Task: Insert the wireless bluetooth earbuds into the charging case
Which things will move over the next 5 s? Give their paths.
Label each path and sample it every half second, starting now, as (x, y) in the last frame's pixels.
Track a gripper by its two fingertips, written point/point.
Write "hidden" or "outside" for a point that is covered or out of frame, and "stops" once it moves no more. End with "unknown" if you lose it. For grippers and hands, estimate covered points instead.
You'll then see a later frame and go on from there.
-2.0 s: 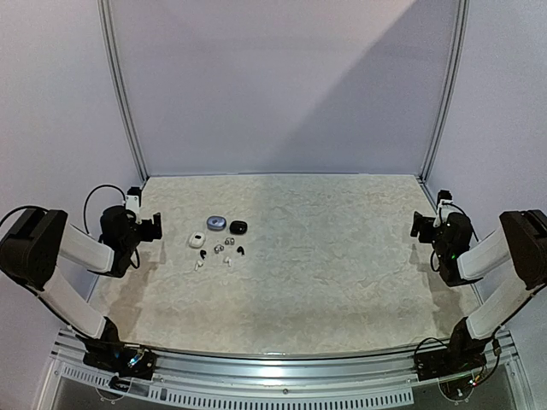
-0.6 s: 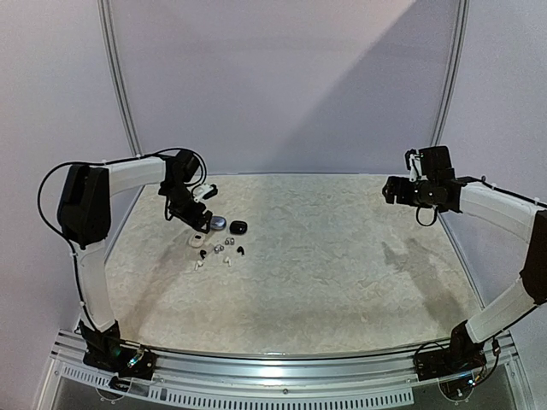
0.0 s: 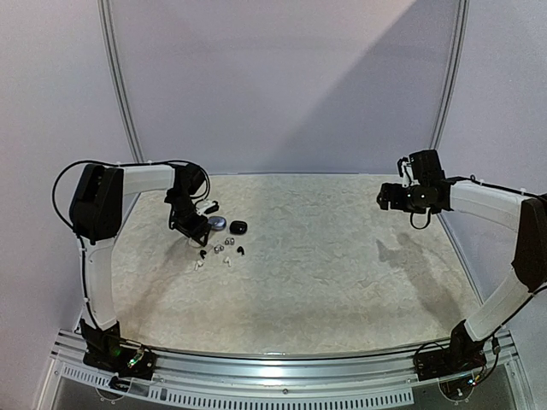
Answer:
white charging case: (197, 240) (196, 239) hidden hidden hidden hidden (262, 161) (262, 149) (264, 150) (239, 175) (228, 186)
robot's left gripper: (191, 237)/(205, 245) (192, 236)/(202, 243) (182, 166)/(188, 182) (247, 173)/(245, 195) (262, 173)/(260, 195) (260, 171)/(259, 193) (232, 145)/(241, 187) (205, 177)/(210, 204) (234, 182)/(239, 213) (207, 188)/(217, 214) (215, 192)/(217, 212)
robot's right gripper: (378, 199)/(404, 202) (377, 193)/(403, 197) (357, 159)/(377, 164) (285, 153)/(296, 154) (264, 172)/(272, 173) (261, 183)/(264, 183) (265, 180)/(267, 180) (267, 153)/(268, 151) (271, 155)/(270, 150) (245, 182)/(244, 175) (235, 191)/(234, 184)

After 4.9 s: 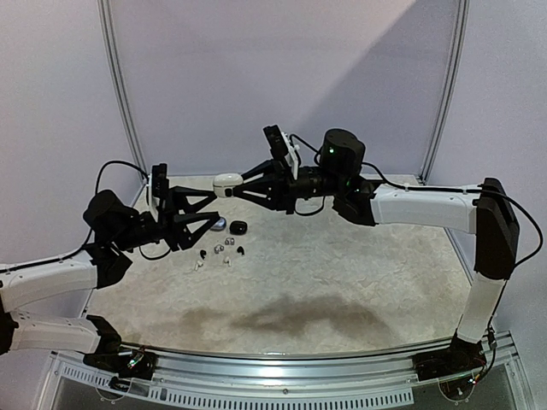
white charging case: (228, 185) (227, 190) (227, 190) (231, 193) (233, 196) (234, 203) (235, 210) stops
robot's left gripper: (214, 194)/(217, 214) (221, 195)/(223, 206) (224, 195)/(225, 202) (226, 197)/(227, 205) (228, 201)/(230, 210) (229, 207)/(231, 217) (229, 213)/(230, 222) (227, 211)/(228, 218) (226, 209)/(227, 216) (226, 212)/(227, 220) (228, 218)/(229, 226)
robot's right gripper: (235, 191)/(234, 184) (235, 196)/(233, 189) (234, 196)/(233, 189) (234, 201)/(232, 182) (231, 201)/(230, 185) (230, 202)/(230, 188) (231, 192)/(232, 179) (236, 175)/(237, 158) (238, 210)/(240, 178) (235, 209)/(239, 179) (234, 203)/(240, 176)

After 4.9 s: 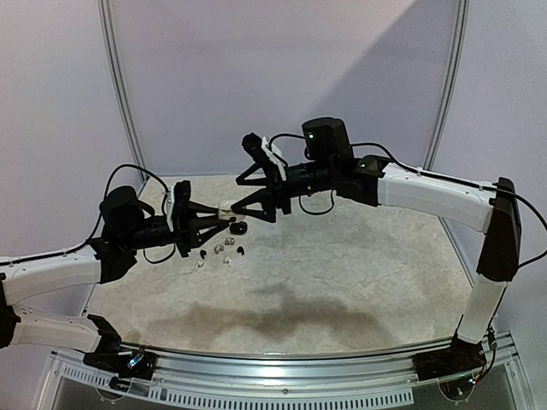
white charging case: (232, 211) (232, 208) (231, 203) (228, 193) (226, 186) stops
robot's left gripper: (227, 215)/(228, 223) (228, 218)/(229, 227) (226, 210)/(227, 217) (223, 200)/(225, 206) (221, 194)/(222, 200) stops
robot's right gripper: (235, 207)/(240, 180) (234, 204)/(241, 178) (240, 198)/(243, 175) (246, 199)/(250, 183) (241, 195)/(243, 184) (240, 199)/(240, 187) (238, 192)/(237, 183) (236, 195)/(235, 186) (233, 200)/(233, 191) stops

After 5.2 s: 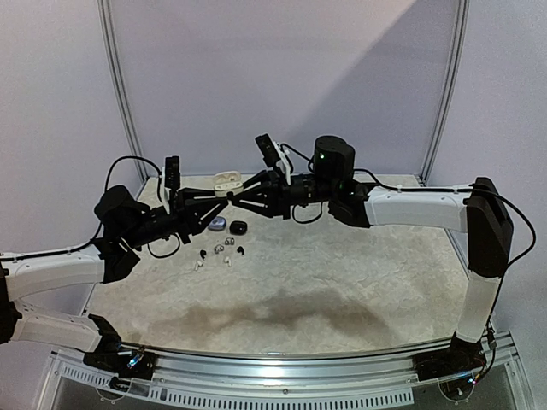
white charging case: (228, 186) (229, 187) (232, 193) (250, 198) (268, 203) (272, 207) (275, 210) (276, 210) (277, 210) (273, 193) (264, 163)
white earbud: (198, 265) (198, 265) (198, 265) (198, 265) (198, 265) (198, 265) (198, 265) (198, 265) (198, 265) hidden (234, 123)
robot's left gripper: (224, 195)/(226, 200) (225, 196)/(226, 201) (221, 189)/(230, 209) (213, 204)/(224, 216) (192, 241)/(205, 246) (192, 256)/(204, 259) (194, 260)/(204, 263) (195, 262)/(202, 264) (196, 262)/(201, 263) (199, 183)/(204, 184) (227, 122)/(232, 125)
robot's right gripper: (233, 202)/(232, 195) (232, 200)/(232, 195) (237, 206)/(237, 200) (263, 200)/(264, 195) (271, 213)/(273, 207) (276, 220)/(278, 213) (278, 221)/(281, 215) (279, 221)/(281, 215) (281, 220)/(283, 214) (276, 205)/(279, 199) (263, 173)/(268, 168)

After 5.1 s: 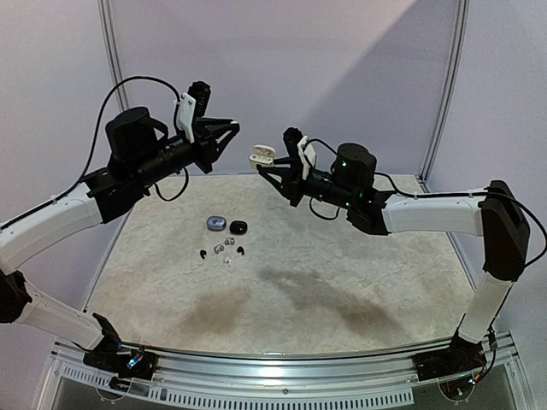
white earbud: (234, 123) (246, 139) (249, 144) (249, 149) (248, 149) (248, 153) (248, 155) stops
robot's left gripper: (232, 123)/(237, 127) (244, 138)/(248, 142) (246, 142)/(251, 147) (246, 149)/(250, 153) (244, 147)/(249, 152) (245, 150)/(249, 155) (245, 153)/(249, 158) (245, 154)/(250, 159) stops

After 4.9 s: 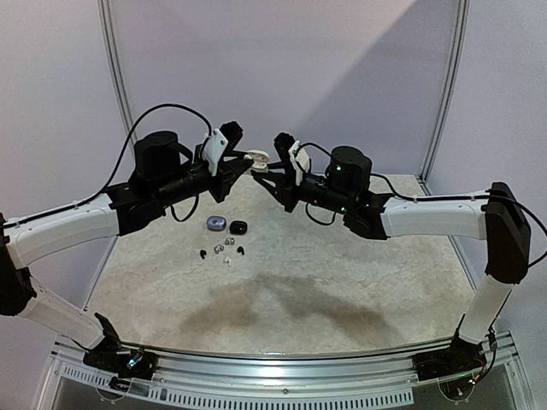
white earbud: (249, 158) (250, 157) (249, 160) (249, 160) (250, 161) (250, 162) hidden (254, 161) (256, 162) (250, 165) (244, 169)
robot's left gripper: (246, 156)/(251, 162) (246, 156)/(252, 161) (244, 159)/(251, 164) (243, 158)/(251, 165) (243, 159)/(252, 165) (241, 160)/(253, 166) (241, 160)/(255, 168) (241, 159)/(260, 173) (223, 150)/(230, 167) (223, 189)/(227, 213) (237, 186)/(241, 205)
robot's right gripper: (255, 175)/(260, 169) (256, 175)/(261, 169) (256, 177)/(261, 171) (256, 178)/(261, 172) (255, 179)/(260, 173) (255, 180)/(260, 174) (255, 182)/(259, 176) (260, 173)/(264, 168) (263, 175)/(266, 168) (259, 177)/(259, 170) (252, 184)/(252, 177)

